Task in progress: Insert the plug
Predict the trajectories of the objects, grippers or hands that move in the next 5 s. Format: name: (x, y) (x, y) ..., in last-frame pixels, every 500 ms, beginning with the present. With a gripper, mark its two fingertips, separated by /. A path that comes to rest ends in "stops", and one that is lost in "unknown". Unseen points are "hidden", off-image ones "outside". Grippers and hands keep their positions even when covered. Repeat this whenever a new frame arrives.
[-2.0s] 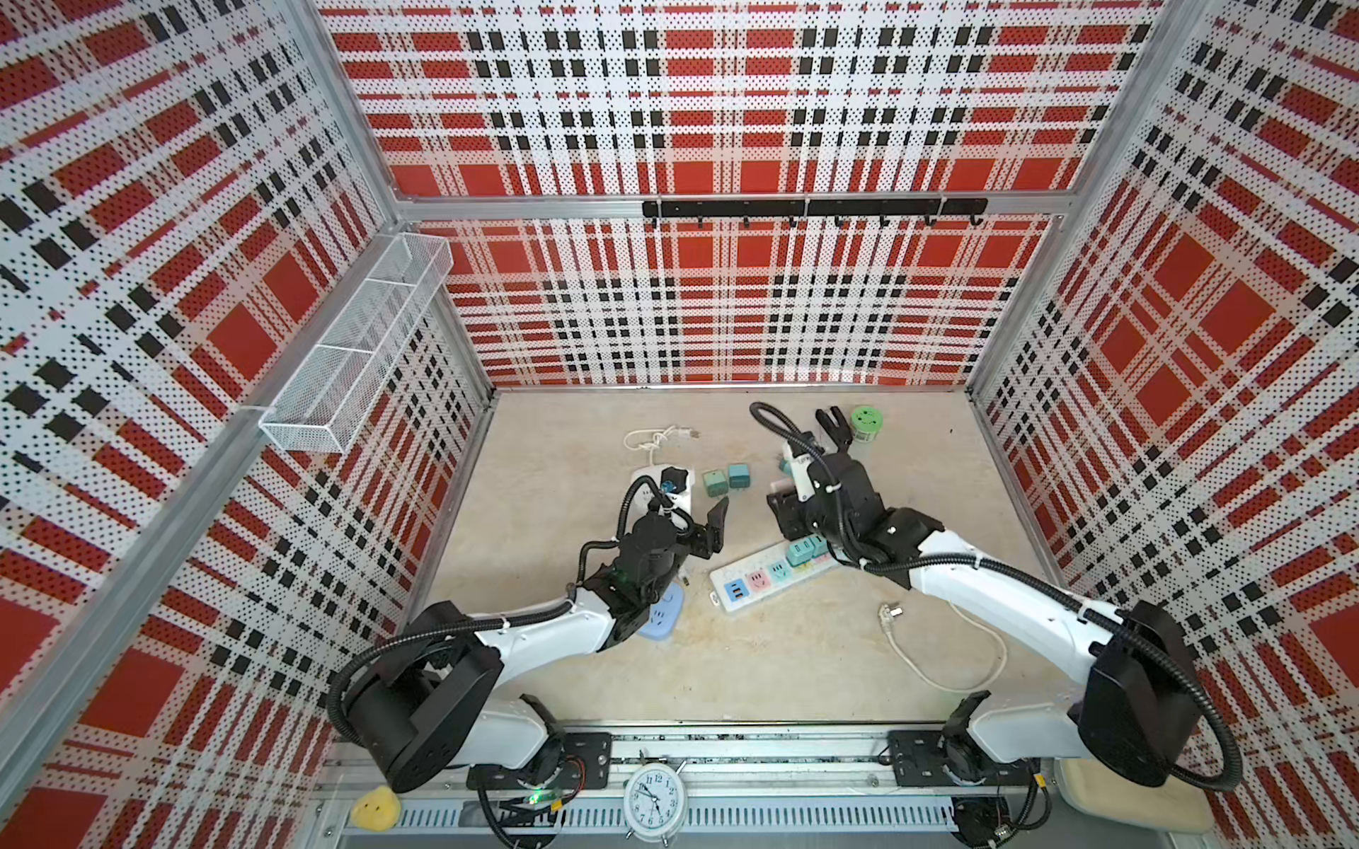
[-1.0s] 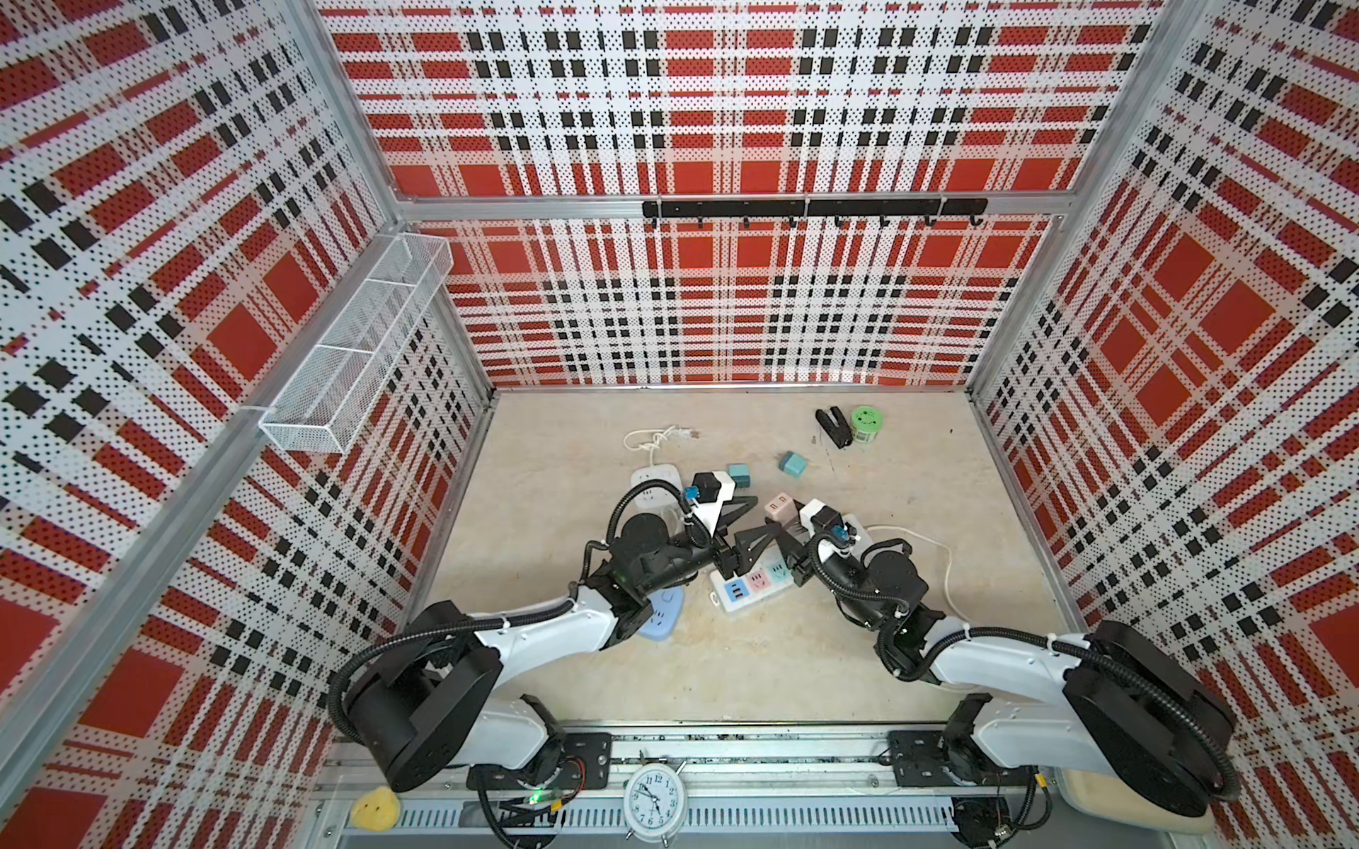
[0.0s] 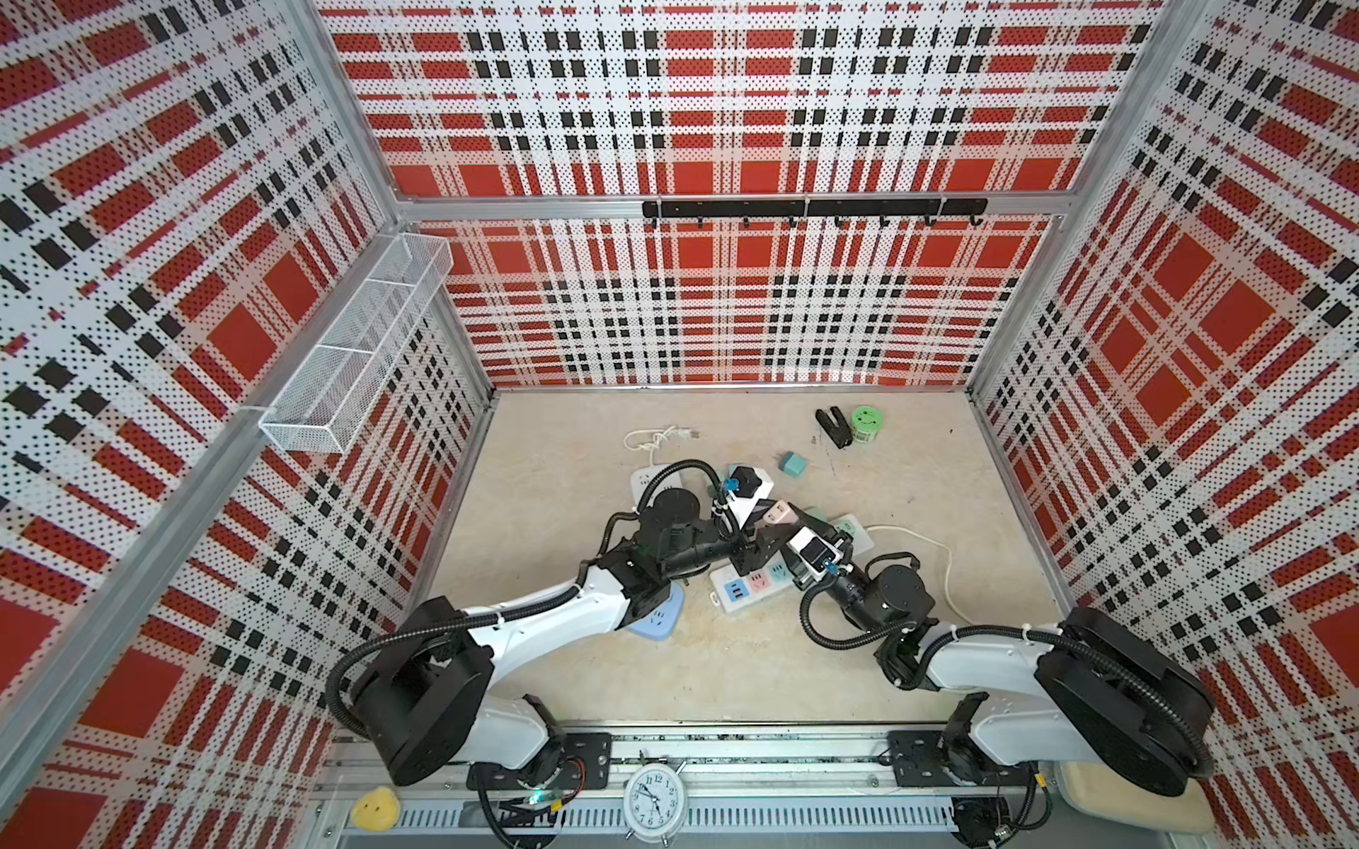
pink plug cube: (779, 516) (778, 513) (770, 511) (755, 535) (775, 552) (777, 555) stops
robot's left gripper: (783, 508)/(799, 531) (788, 511)/(796, 522) (768, 500)/(778, 510) (755, 535)/(764, 545) (779, 549)/(786, 560) stops
robot's right gripper: (768, 526)/(786, 507) (771, 527)/(788, 508) (774, 536)/(820, 494) (842, 501)/(901, 493) (902, 516)/(957, 533) (902, 524)/(953, 543) stops

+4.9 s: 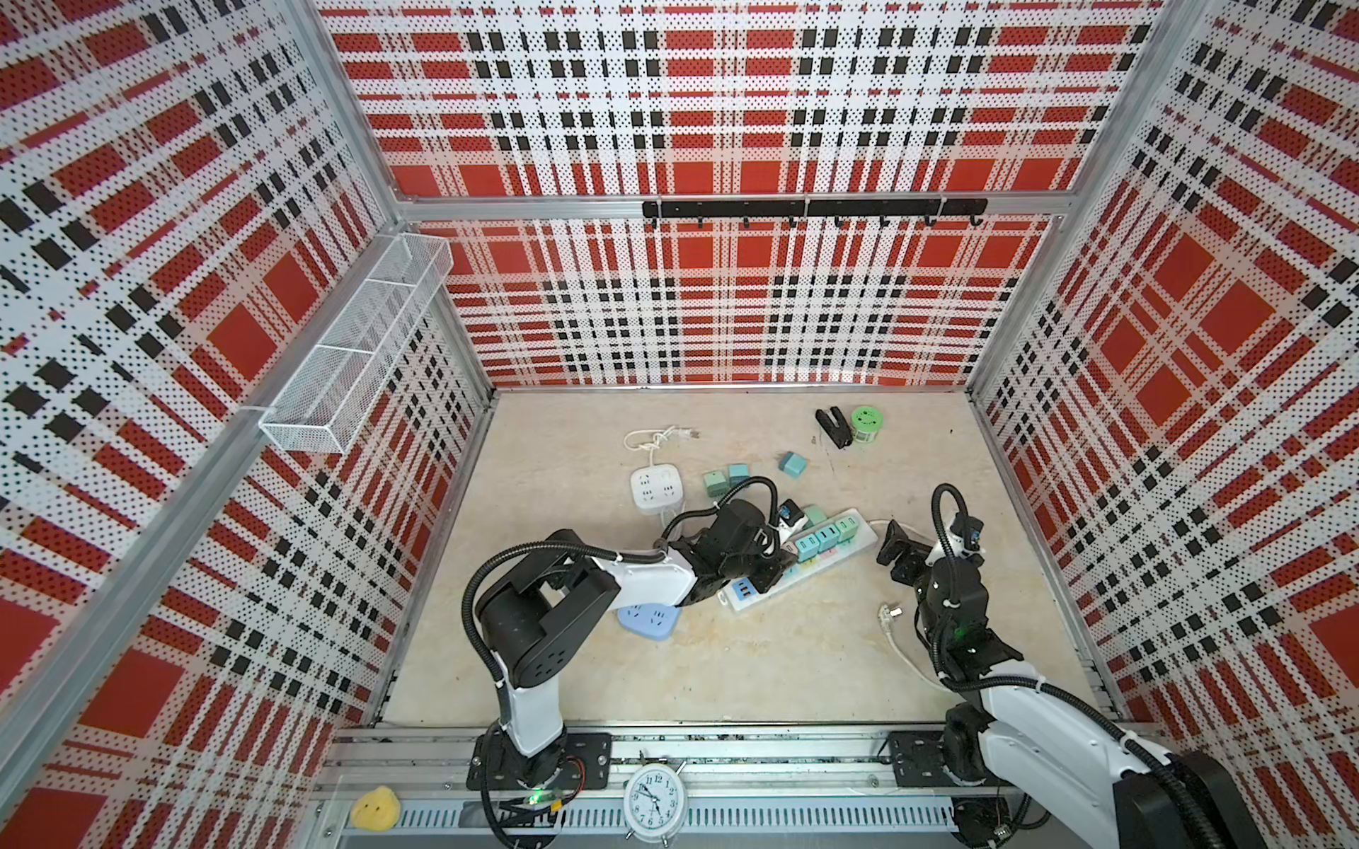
teal plug cube: (792, 463) (792, 463) (792, 463) (792, 463) (792, 463) (792, 463) (792, 463) (792, 464) (790, 466) (795, 480) (800, 490)
robot's left gripper: (786, 548)/(794, 558) (794, 551)/(802, 562) (800, 554)/(807, 565) (804, 551)/(812, 562) (799, 549)/(814, 567) (722, 508)/(764, 545) (675, 500)/(724, 522) stops
robot's right gripper: (895, 523)/(945, 540) (895, 523)/(946, 541) (895, 523)/(946, 541) (895, 523)/(945, 540) (894, 522)/(945, 540) (850, 459)/(893, 467) (799, 438)/(832, 438) (782, 435)/(809, 433) (767, 450)/(792, 447) (752, 469)/(775, 464) (762, 473)/(788, 467)

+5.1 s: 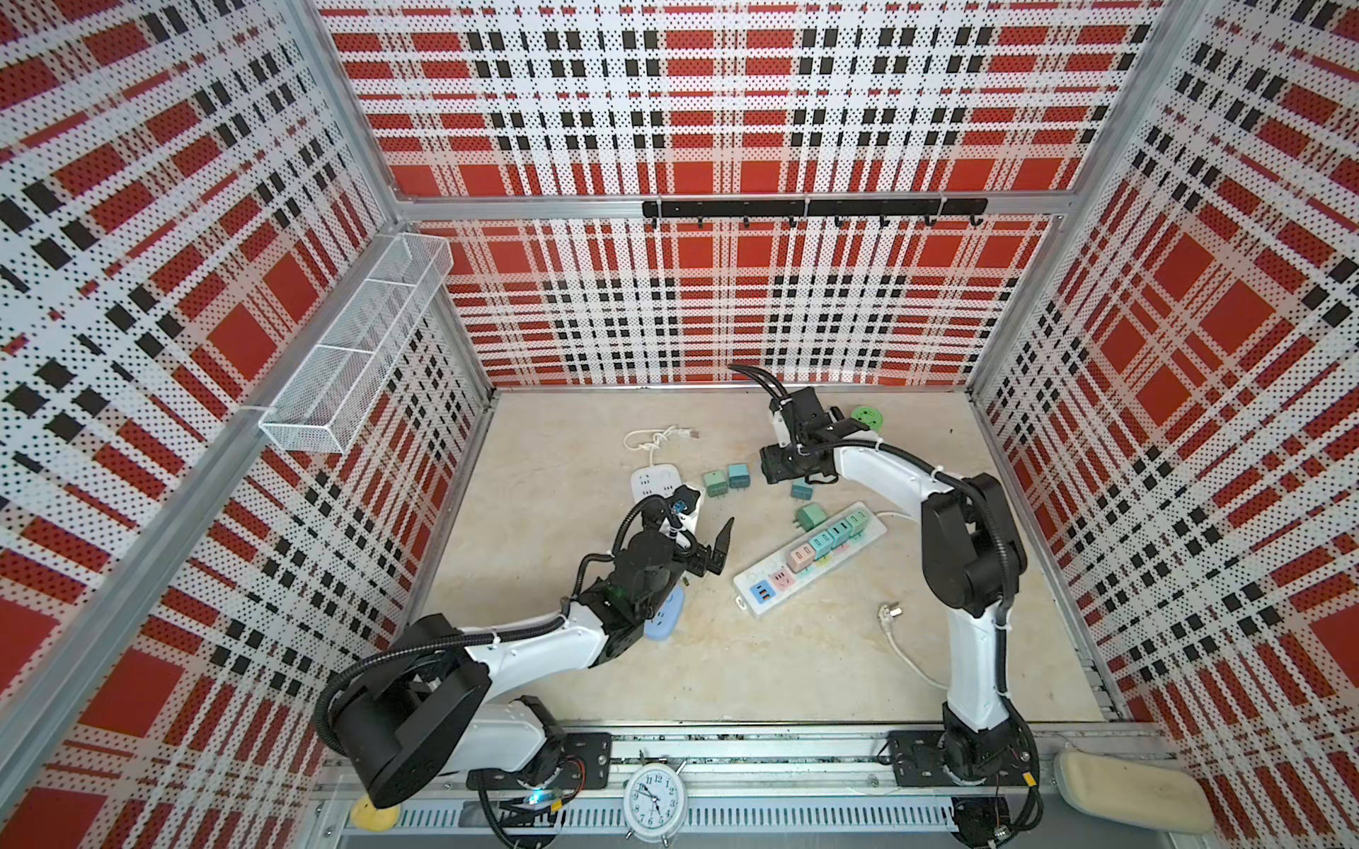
teal plug cube: (801, 490) (801, 490) (798, 493) (796, 495) (794, 495) hidden hidden (824, 535) (818, 541) (806, 553) (798, 549)
robot's left gripper: (682, 497)/(731, 520) (685, 498)/(734, 523) (688, 496)/(737, 521) (689, 496)/(737, 522) (687, 496)/(736, 521) (673, 490)/(725, 507) (672, 490)/(727, 502) (658, 493)/(717, 491) (664, 476)/(725, 481) (714, 495)/(766, 523) (768, 515)/(807, 557)
robot's right gripper: (764, 469)/(792, 462) (773, 480)/(812, 475) (773, 486)/(808, 483) (771, 481)/(798, 478) (775, 486)/(793, 483) (773, 493)/(791, 489) (778, 486)/(797, 480) (807, 524)/(825, 516) (791, 544)/(808, 529) (777, 555)/(793, 536) (784, 556)/(801, 536)

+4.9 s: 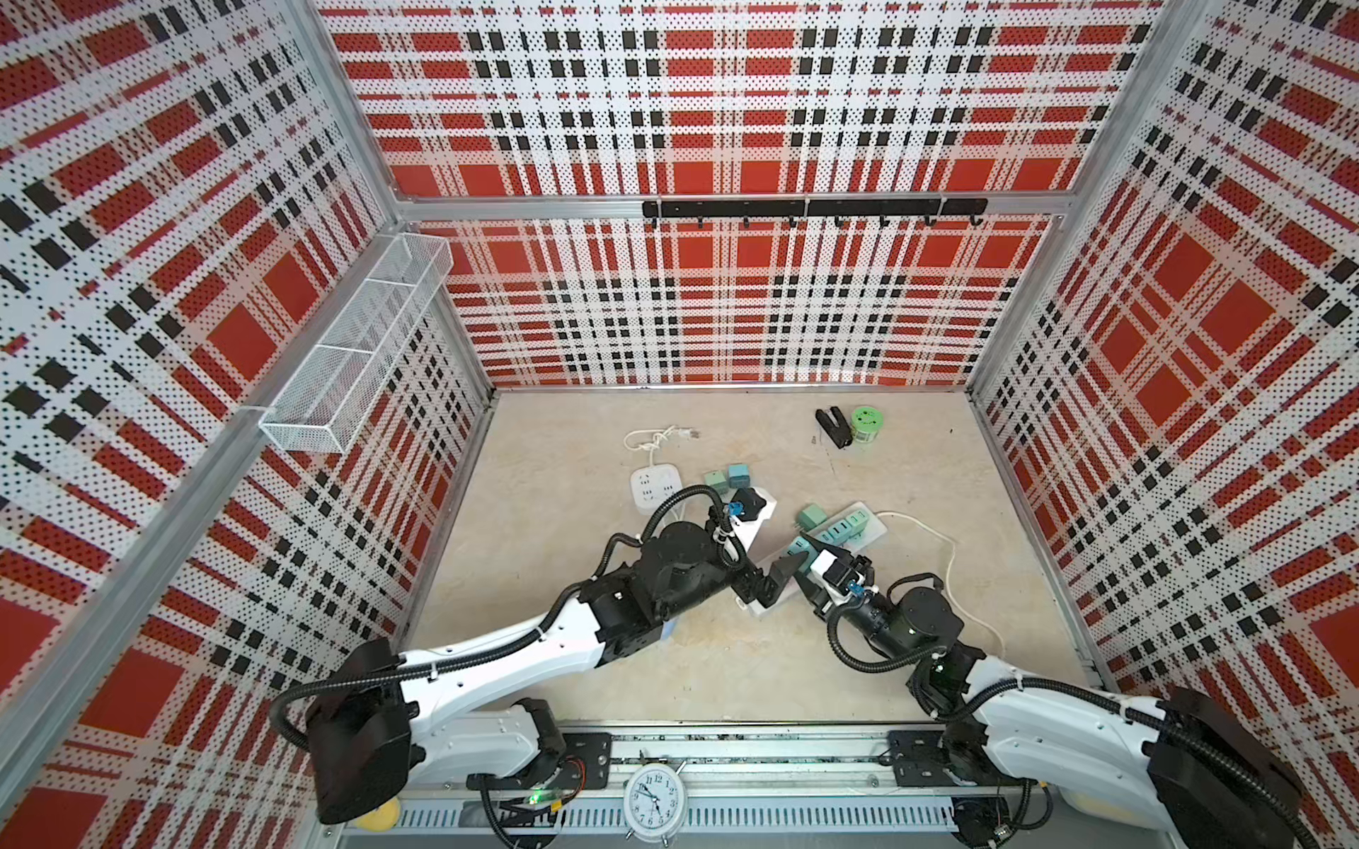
robot's left gripper: (765, 513)/(805, 554) (783, 519)/(816, 561) (792, 525)/(820, 561) (800, 531)/(820, 558) (799, 524)/(815, 544) (804, 526)/(815, 538) (792, 524)/(804, 536) (762, 514)/(773, 525) (769, 544)/(778, 556) (782, 560)/(790, 572) (782, 560)/(791, 571)
robot's right gripper: (782, 557)/(799, 537) (782, 552)/(799, 532) (779, 552)/(796, 531) (779, 546)/(796, 526) (781, 539)/(797, 518) (781, 539)/(796, 518) (771, 558)/(810, 508) (816, 537)/(869, 503) (866, 515)/(924, 514) (890, 528)/(942, 538) (889, 530)/(939, 542)

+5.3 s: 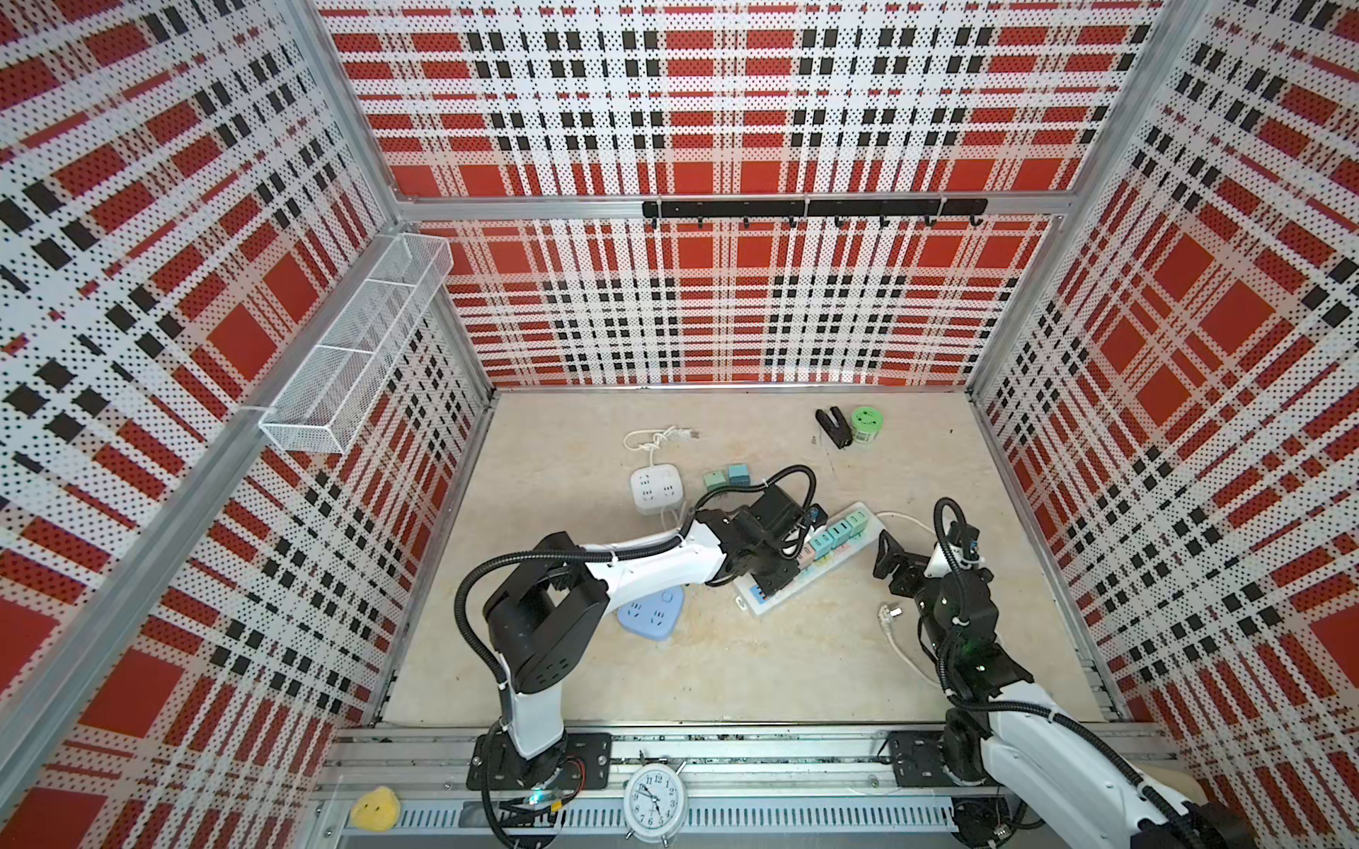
pink plug cube: (801, 556) (801, 556) (801, 556) (801, 556) (801, 554) (801, 554) (801, 554) (793, 542) (790, 517) stops
teal plug cube: hidden hidden hidden hidden (783, 565) (779, 567) (779, 567) (765, 551) (764, 516) stops
long white power strip: (809, 558) (809, 558) (809, 558) (809, 558) (809, 558) (809, 558) (809, 558) (805, 550) (807, 528) stops
robot's left gripper: (782, 560)/(790, 571) (783, 560)/(791, 572) (783, 559)/(791, 571) (783, 559)/(791, 571) (737, 527)/(773, 569) (619, 498)/(676, 506) (606, 496)/(664, 496) (604, 497)/(663, 496) (604, 496)/(663, 495) (573, 515)/(623, 490) (596, 578)/(646, 564)
robot's right gripper: (886, 532)/(936, 544) (885, 533)/(935, 545) (884, 534)/(933, 546) (883, 534)/(933, 546) (870, 528)/(914, 532) (775, 592)/(808, 579) (755, 623)/(784, 609) (750, 593)/(781, 585) (773, 554)/(804, 553) (749, 575)/(780, 565) (699, 615)/(728, 597)

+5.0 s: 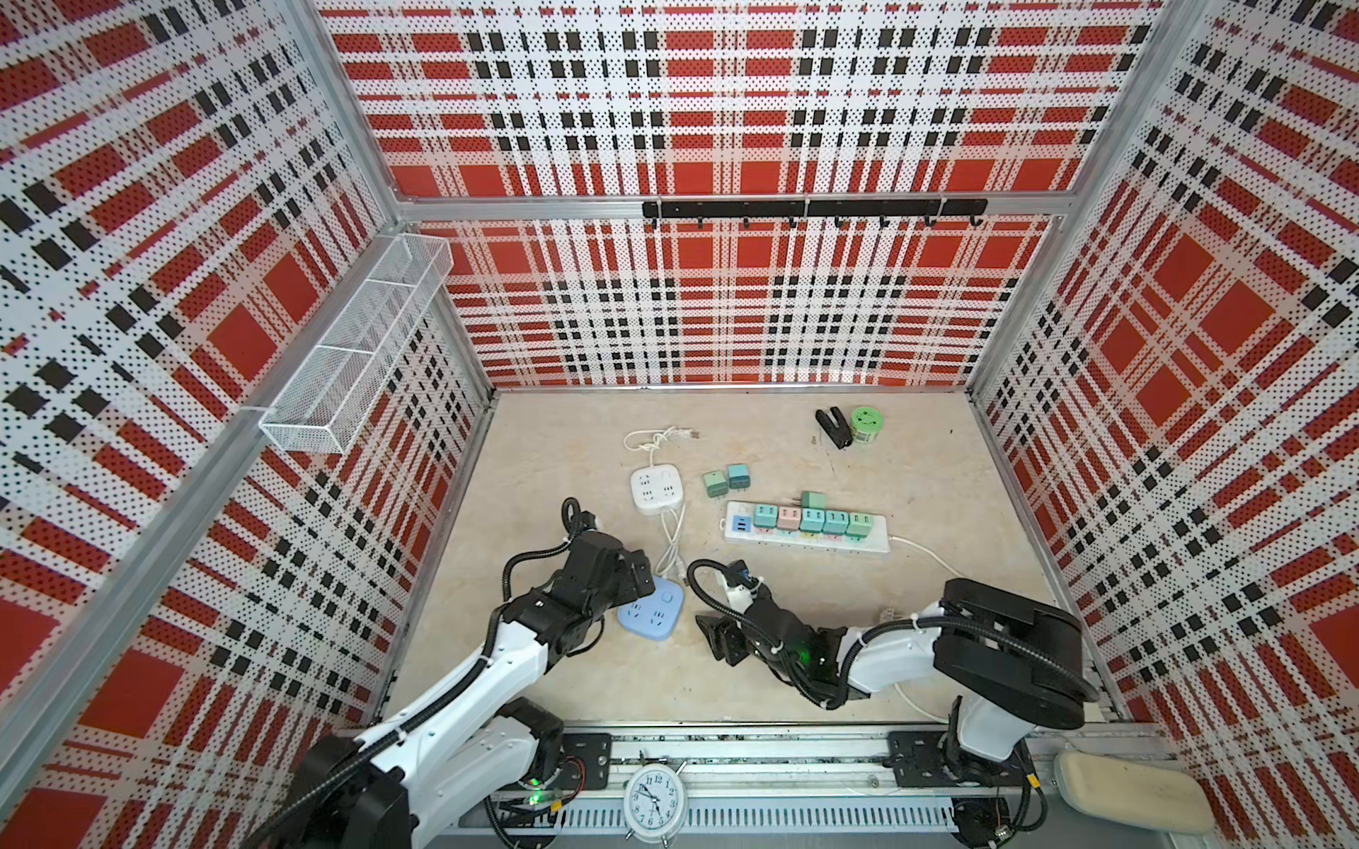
blue square socket block: (652, 607) (658, 609) hidden hidden hidden (724, 616) stops
robot's left gripper: (598, 578)/(648, 564) (632, 594)/(682, 589) (668, 606)/(719, 605) (677, 607)/(729, 606) (693, 615)/(745, 618) (679, 568)/(733, 565) (590, 502)/(640, 487) (607, 504)/(657, 497) stops
robot's right gripper: (698, 617)/(727, 598) (696, 615)/(720, 600) (729, 605)/(751, 595) (736, 602)/(755, 594) (749, 615)/(770, 606) (741, 578)/(790, 563) (767, 508)/(825, 510) (748, 482)/(802, 475) (746, 482)/(785, 476) (734, 472)/(768, 466) (721, 456)/(751, 453)

